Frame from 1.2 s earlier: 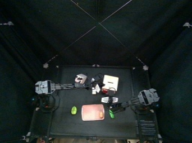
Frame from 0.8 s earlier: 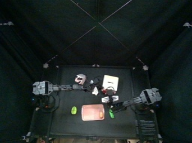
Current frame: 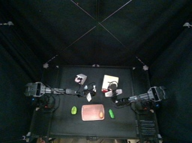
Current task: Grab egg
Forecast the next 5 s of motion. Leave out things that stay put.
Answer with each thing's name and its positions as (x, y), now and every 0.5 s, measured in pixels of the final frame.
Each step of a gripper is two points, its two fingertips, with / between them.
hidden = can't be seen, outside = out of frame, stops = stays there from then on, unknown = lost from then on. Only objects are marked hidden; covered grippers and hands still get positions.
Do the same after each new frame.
left gripper: (96, 94)/(95, 93) (93, 97)/(93, 97) (93, 103)/(92, 100) (93, 110)/(92, 104) (94, 112)/(93, 106) (95, 112)/(93, 106) (95, 112)/(94, 106) (96, 113)/(95, 106) (100, 115)/(98, 108) (102, 115)/(99, 110) (103, 115)/(99, 110)
right gripper: (109, 88)/(116, 87) (109, 88)/(116, 87) (109, 88)/(116, 87) (109, 89)/(116, 88) (109, 89)/(117, 88) (110, 89)/(117, 88) (111, 89)/(118, 88) (112, 90)/(119, 89) (114, 90)/(121, 89) (115, 90)/(122, 89) (116, 90)/(123, 89)

